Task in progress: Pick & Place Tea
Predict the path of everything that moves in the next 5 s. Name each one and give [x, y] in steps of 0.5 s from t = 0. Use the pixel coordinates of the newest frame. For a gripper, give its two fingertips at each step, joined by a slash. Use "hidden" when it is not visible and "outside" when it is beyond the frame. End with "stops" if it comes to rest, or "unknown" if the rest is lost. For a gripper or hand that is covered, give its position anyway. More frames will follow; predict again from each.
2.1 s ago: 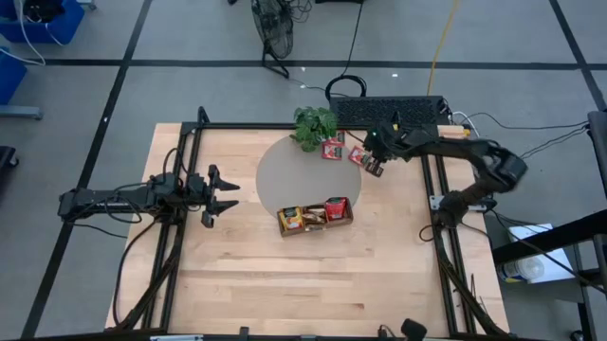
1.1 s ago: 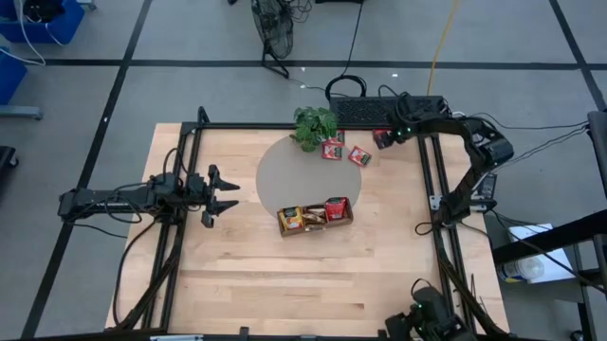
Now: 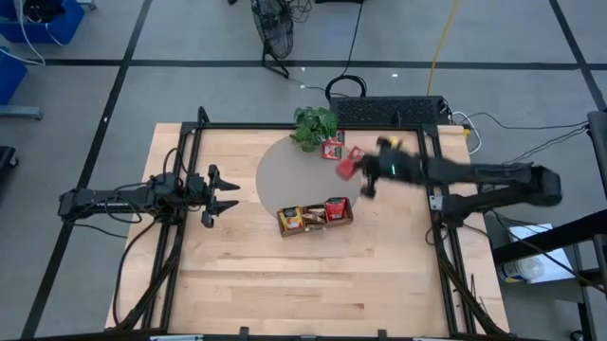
red tea bag: [347, 169] [341, 188] [334, 207] stops
red tea bag: [359, 156] [359, 156] [359, 156] [359, 156] [359, 156] [359, 156] [359, 156] [359, 156] hidden [373, 183] [373, 181]
robot's right gripper: [353, 163]/[353, 163] [339, 208]/[339, 208] [336, 209]/[336, 209] [337, 207]/[337, 207] [338, 207]/[337, 206] [338, 197]/[336, 192] [359, 169]/[363, 161] [349, 146]/[354, 139] [352, 159]/[352, 158] [378, 191]/[378, 191] [377, 189]/[377, 189]

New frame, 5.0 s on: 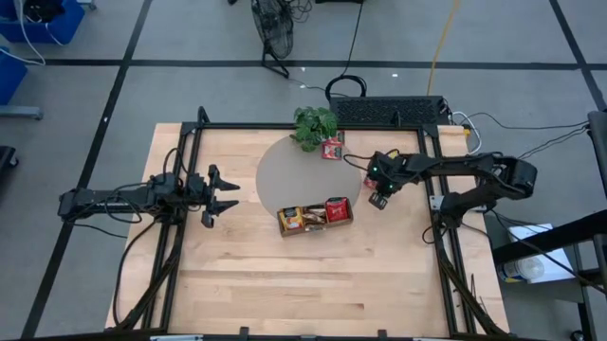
red tea bag: [373, 181] [374, 176] [376, 179] [377, 172] [377, 172] [375, 174] [365, 182] [352, 193] [339, 204] [333, 209] [333, 209]
robot's right gripper: [377, 189]/[377, 189] [373, 160]/[373, 160] [375, 187]/[375, 187] [394, 171]/[394, 171] [382, 177]/[385, 170] [376, 181]/[380, 173] [382, 185]/[382, 184] [369, 177]/[369, 177] [338, 210]/[338, 210] [329, 216]/[329, 215] [325, 212]/[326, 206]

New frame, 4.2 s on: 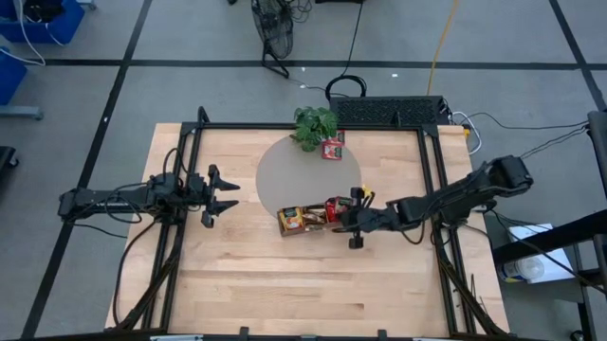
robot's right gripper: [334, 215]/[334, 215] [329, 213]/[329, 211] [324, 210]/[325, 203] [327, 212]/[327, 211] [334, 217]/[334, 217] [332, 217]/[332, 217] [329, 213]/[329, 213] [328, 190]/[328, 190] [335, 144]/[338, 137] [335, 143]/[339, 134] [353, 154]/[357, 147]

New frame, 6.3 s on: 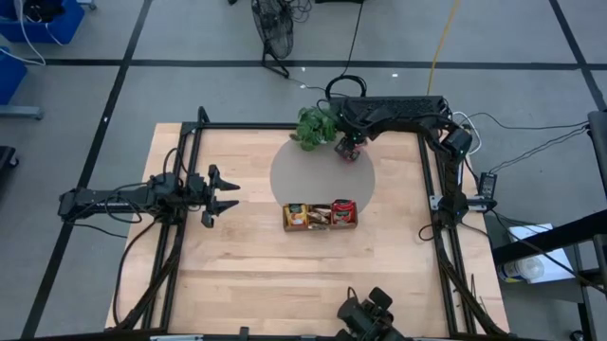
red tea bag: [357, 143] [355, 146] [342, 154] [344, 188] [344, 208] stops
robot's right gripper: [349, 142]/[354, 136] [349, 142]/[349, 141] [340, 142]/[340, 142] [345, 192]/[345, 192] [345, 215]/[345, 215] [341, 219]/[342, 215] [335, 214]/[337, 206] [339, 221]/[339, 220] stops

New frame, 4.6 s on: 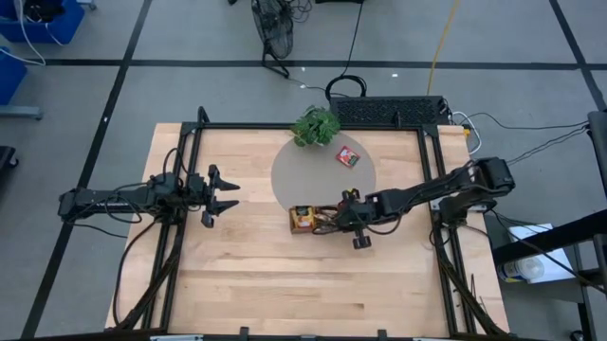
robot's right gripper: [342, 222]/[342, 222] [338, 217]/[338, 217] [343, 220]/[343, 220] [343, 219]/[343, 219] [350, 222]/[350, 222] [345, 216]/[345, 216] [331, 218]/[331, 218] [334, 169]/[334, 169] [348, 152]/[352, 147] [341, 154]/[351, 142] [337, 161]/[345, 151]

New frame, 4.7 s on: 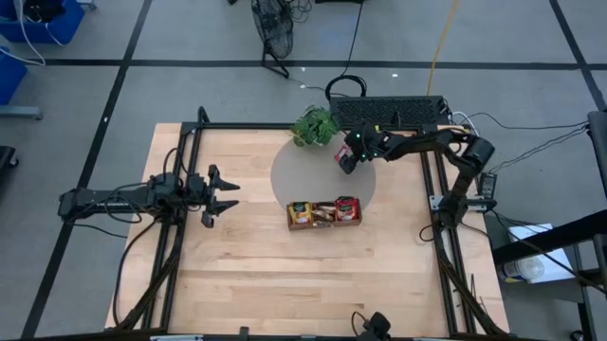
red tea bag: [345, 156] [340, 162] [338, 163] [338, 166] [336, 166] [331, 165] [333, 176] [344, 207] stops
robot's right gripper: [340, 158]/[349, 149] [335, 160]/[342, 151] [330, 156]/[335, 148] [334, 163]/[337, 153] [338, 163]/[339, 157] [330, 153]/[330, 153] [333, 163]/[333, 163] [342, 201]/[342, 201] [344, 200]/[344, 200] [345, 218]/[345, 218] [348, 209]/[348, 209]

